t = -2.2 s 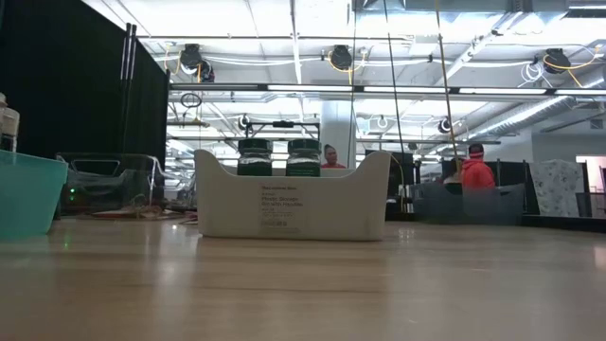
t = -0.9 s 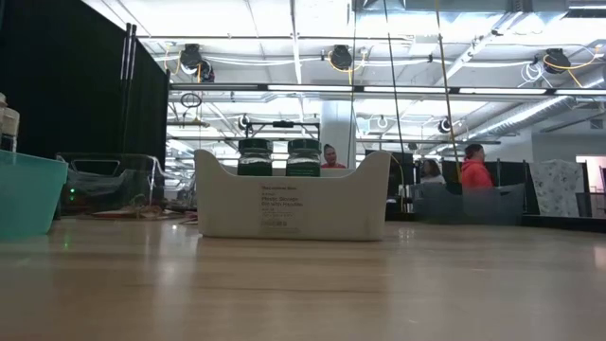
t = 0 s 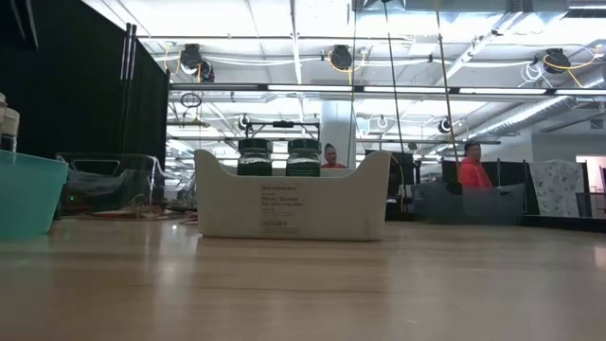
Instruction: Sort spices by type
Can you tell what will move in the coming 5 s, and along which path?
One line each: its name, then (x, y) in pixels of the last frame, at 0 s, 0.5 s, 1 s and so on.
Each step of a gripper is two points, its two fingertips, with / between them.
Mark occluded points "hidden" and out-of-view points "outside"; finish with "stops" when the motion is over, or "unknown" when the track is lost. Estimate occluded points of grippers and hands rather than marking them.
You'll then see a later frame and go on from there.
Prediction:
robot's left gripper: (40, 73)/(27, 66) (30, 124)/(21, 124) outside (26, 74)/(8, 68) outside (337, 17)/(329, 13) (366, 39)/(361, 37) outside outside outside outside
robot's right gripper: outside outside outside/(385, 1) outside outside outside outside/(371, 9) outside/(389, 15) outside/(389, 0) outside outside

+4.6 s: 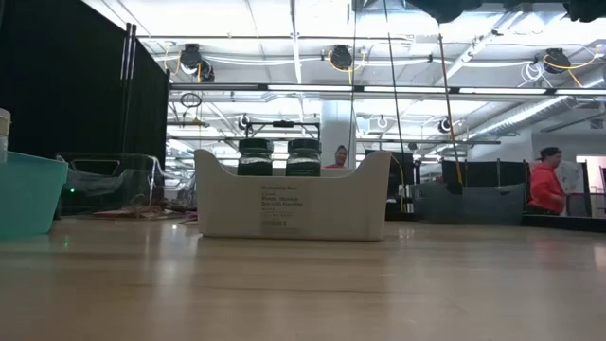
robot's left gripper: outside outside outside outside (156, 10)/(152, 3) (161, 41)/(156, 35) (159, 46)/(155, 41) (161, 52)/(157, 47) (163, 70)/(159, 65) (163, 74)/(159, 70) (163, 75)/(159, 70)
robot's right gripper: outside outside outside outside outside outside outside (497, 1)/(480, 27) (491, 13)/(477, 37) (483, 32)/(473, 48) (484, 32)/(473, 47)

